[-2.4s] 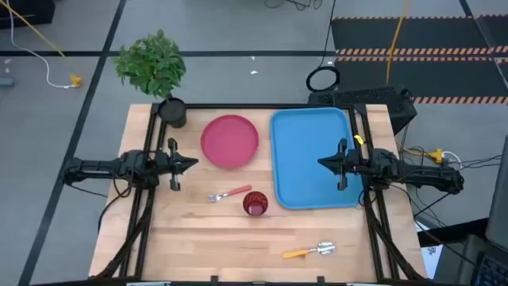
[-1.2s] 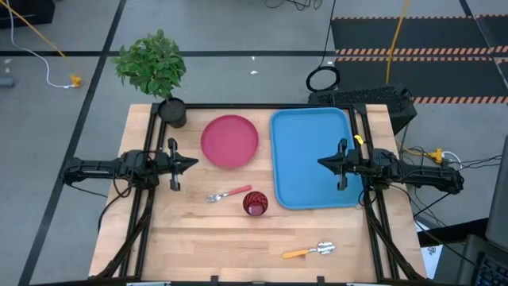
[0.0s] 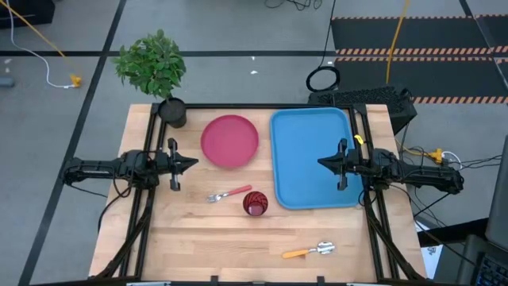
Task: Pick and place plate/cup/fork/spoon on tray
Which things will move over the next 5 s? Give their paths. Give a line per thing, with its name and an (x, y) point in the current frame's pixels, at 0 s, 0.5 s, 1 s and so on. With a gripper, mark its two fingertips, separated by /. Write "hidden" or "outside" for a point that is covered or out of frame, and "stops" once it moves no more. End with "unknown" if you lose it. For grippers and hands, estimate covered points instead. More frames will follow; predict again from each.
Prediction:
robot's left gripper: (199, 161)/(199, 162) (199, 161)/(199, 162) (199, 161)/(199, 162) (199, 161)/(199, 162) (197, 159)/(197, 160) (198, 159)/(198, 160) (215, 180)/(215, 181) (216, 182)/(216, 182) (218, 178)/(218, 179) (220, 176)/(220, 176) (222, 174)/(222, 175)
robot's right gripper: (317, 162)/(317, 162) (326, 157)/(326, 157) (333, 143)/(333, 143) (295, 130)/(295, 130) (272, 148)/(272, 148) (259, 167)/(259, 167) (256, 190)/(256, 190) (254, 199)/(254, 197) (257, 216)/(256, 207) (260, 220)/(259, 211) (256, 220)/(255, 212)

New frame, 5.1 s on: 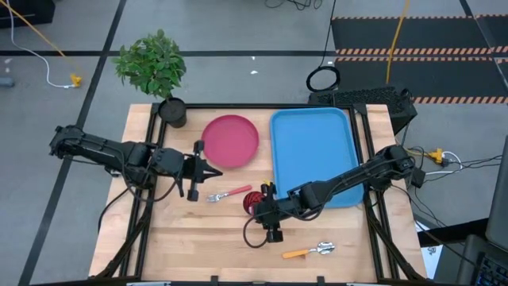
dark red patterned cup: (256, 203) (256, 203) (258, 203) (260, 200) hidden hidden hidden hidden hidden hidden (333, 116)
robot's right gripper: (256, 220)/(255, 211) (258, 218)/(257, 210) (257, 215)/(256, 210) (258, 213)/(258, 212) (266, 201)/(266, 201) (288, 163)/(288, 163) (306, 126)/(306, 126) (318, 112)/(318, 111) (320, 113)/(320, 113) (320, 120)/(320, 120) (326, 118)/(326, 118)

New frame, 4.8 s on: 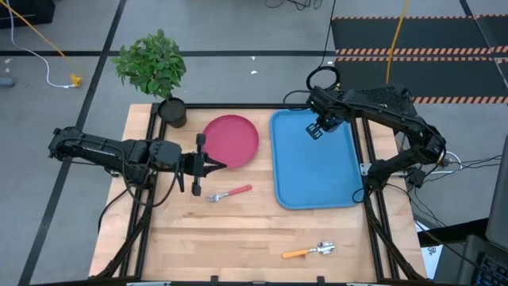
robot's left gripper: (227, 165)/(227, 166) (227, 165)/(227, 166) (227, 163)/(227, 164) (227, 163)/(227, 164) (227, 163)/(227, 164) (227, 164)/(227, 164) (227, 163)/(227, 163) (227, 156)/(227, 156) (238, 156)/(238, 160) (235, 165)/(235, 174) (238, 162)/(238, 170)
robot's right gripper: (323, 122)/(324, 122) (326, 116)/(326, 116) (327, 117)/(327, 117) (327, 114)/(330, 113) (324, 110)/(328, 108) (322, 109)/(329, 106) (318, 106)/(326, 102) (299, 144)/(305, 137) (300, 172)/(304, 164) (304, 179)/(307, 170) (304, 183)/(307, 174)

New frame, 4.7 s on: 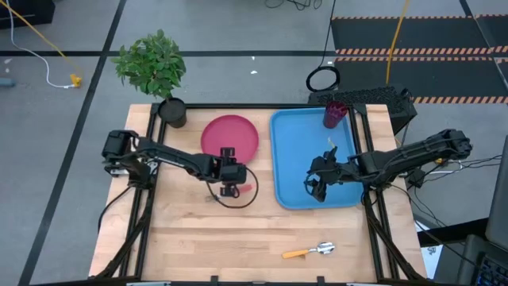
pink plate: (229, 141) (229, 141) (247, 139) (267, 138) (298, 146) (313, 155) (315, 160) (311, 156) (310, 154) stops
robot's left gripper: (237, 165)/(237, 174) (239, 162)/(239, 169) (243, 164)/(242, 165) (259, 167)/(259, 167) (282, 174)/(282, 174) (295, 181)/(295, 181) (298, 182)/(298, 182) (297, 176)/(296, 177) (297, 172)/(296, 174) (298, 170)/(296, 176) (291, 177)/(289, 188)
robot's right gripper: (304, 181)/(307, 173) (304, 183)/(307, 175) (304, 182)/(308, 174) (303, 180)/(305, 171) (312, 172)/(315, 161) (310, 174)/(312, 162) (311, 178)/(312, 167) stops

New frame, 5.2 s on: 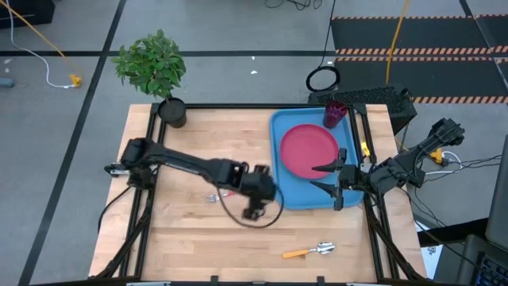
fork with pink handle: (230, 193) (230, 193) (230, 193) (230, 193) (231, 194) (235, 194) (248, 197) (251, 198) (251, 199) (251, 199) (251, 191)
robot's left gripper: (269, 194)/(267, 204) (225, 211)/(223, 219) (228, 193)/(228, 201) (229, 191)/(230, 199) (229, 193)/(229, 200) (232, 195)/(232, 196) (247, 181)/(247, 181) (241, 187)/(240, 192) (247, 194)/(245, 203) (247, 197)/(246, 198) (246, 187)/(246, 189)
robot's right gripper: (311, 180)/(313, 168) (314, 175)/(316, 162) (314, 166)/(318, 153) (313, 163)/(317, 150) (311, 165)/(315, 152) (300, 172)/(304, 159) (290, 170)/(294, 158) (285, 171)/(290, 160) (285, 171)/(290, 160) (285, 168)/(289, 157) (275, 169)/(279, 158)

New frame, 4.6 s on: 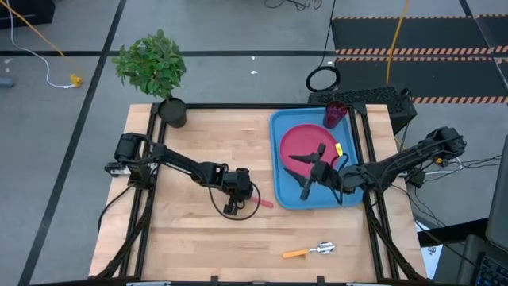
fork with pink handle: (252, 199) (251, 189) (250, 182) (250, 179) (251, 175) (259, 161) (266, 147) (269, 149) (272, 150) (275, 152) (275, 154)
robot's left gripper: (247, 197)/(247, 198) (246, 184)/(246, 185) (246, 179)/(246, 181) (246, 179)/(246, 180) (248, 177)/(247, 179) (247, 173)/(247, 177) (241, 154)/(243, 162) (260, 154)/(263, 162) (275, 153)/(280, 163) (279, 151)/(283, 160) (282, 156)/(282, 158)
robot's right gripper: (285, 166)/(289, 156) (271, 177)/(273, 166) (260, 189)/(261, 176) (256, 186)/(258, 176) (261, 181)/(261, 176) (262, 178)/(263, 175) (277, 156)/(279, 154) (280, 154)/(282, 152) (282, 157)/(284, 155) (279, 159)/(281, 157) (278, 160)/(281, 157)

